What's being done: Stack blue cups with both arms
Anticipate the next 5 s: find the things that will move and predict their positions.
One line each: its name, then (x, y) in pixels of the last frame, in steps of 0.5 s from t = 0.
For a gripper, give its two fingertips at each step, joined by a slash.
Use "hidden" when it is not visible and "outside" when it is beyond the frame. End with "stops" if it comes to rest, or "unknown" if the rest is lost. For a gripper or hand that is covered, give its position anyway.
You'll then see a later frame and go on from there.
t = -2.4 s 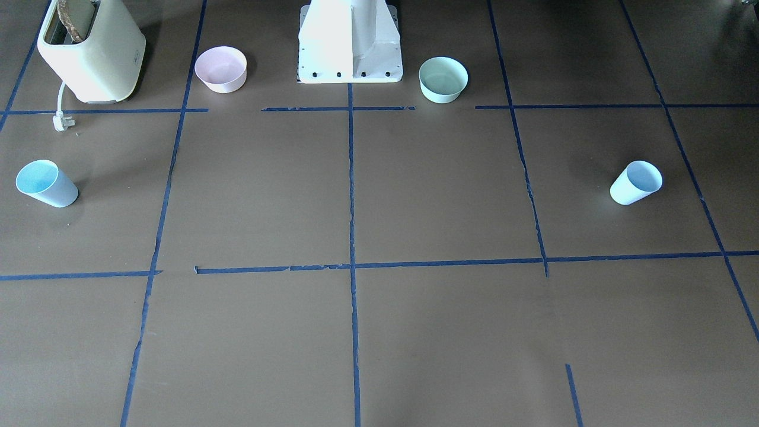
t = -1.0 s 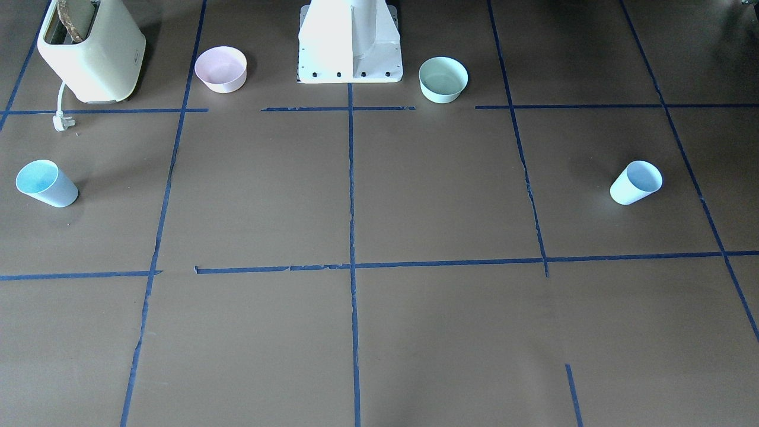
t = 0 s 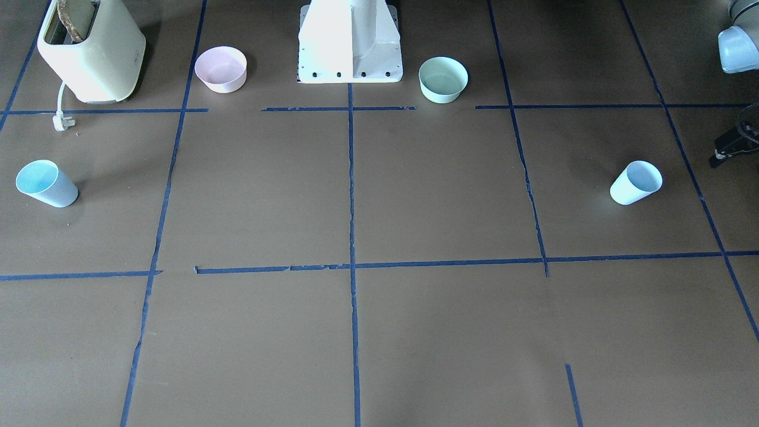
light blue cup: (636, 183) (636, 183) (636, 183) (636, 183) (574, 184) (510, 186) (445, 187) (384, 187) (339, 187) (350, 189) (355, 190)
right gripper: (713, 165)/(716, 151) (691, 173)/(692, 160) (669, 180)/(668, 169) (646, 188)/(644, 179) (584, 189)/(582, 180) (519, 190)/(517, 181) (454, 191)/(452, 181) (390, 192)/(388, 183) (342, 193)/(341, 184) (351, 197)/(350, 187) outside

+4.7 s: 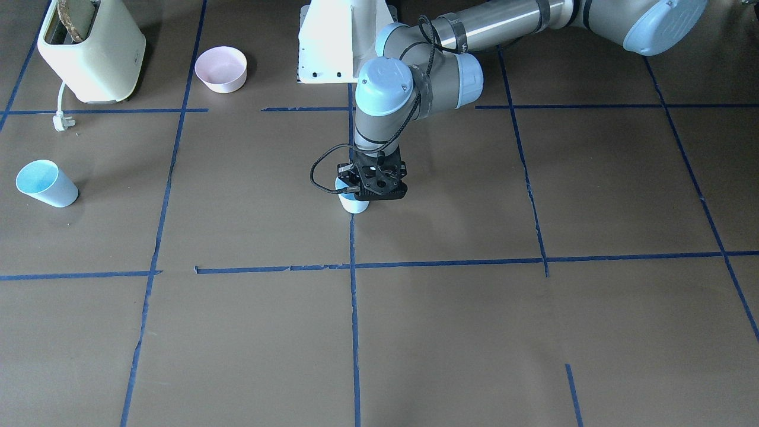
light blue cup: (46, 184) (46, 184) (46, 184) (46, 184) (46, 184) (46, 184) (46, 184) (48, 184) (72, 182) (121, 180) (208, 174)
left gripper: outside outside outside outside (19, 167)/(14, 149) (27, 171)/(23, 154) (36, 179)/(34, 165) (39, 187)/(40, 179) (60, 187)/(62, 179) (106, 183)/(109, 176) (194, 175)/(198, 168)

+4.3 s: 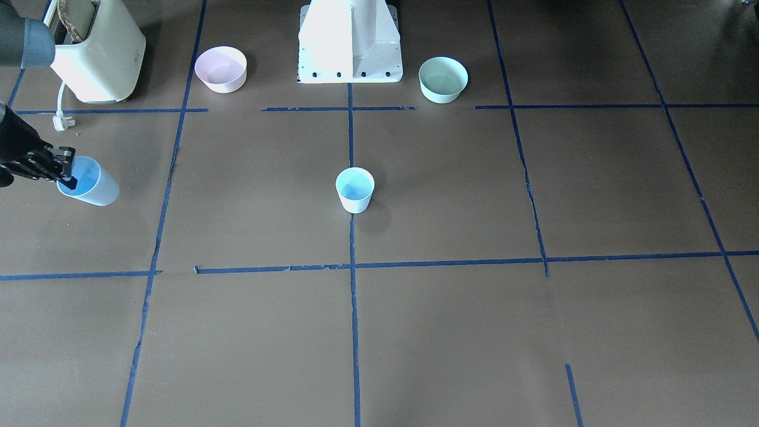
light blue cup: (88, 181) (175, 176) (262, 171) (349, 166) (354, 173) (354, 180) stops
left gripper: (72, 186)/(75, 179) (160, 178)/(163, 171) (247, 170)/(252, 163) (334, 162)/(340, 155) (274, 174)/(278, 163) (204, 187)/(207, 173) (146, 198)/(148, 181) outside outside outside outside

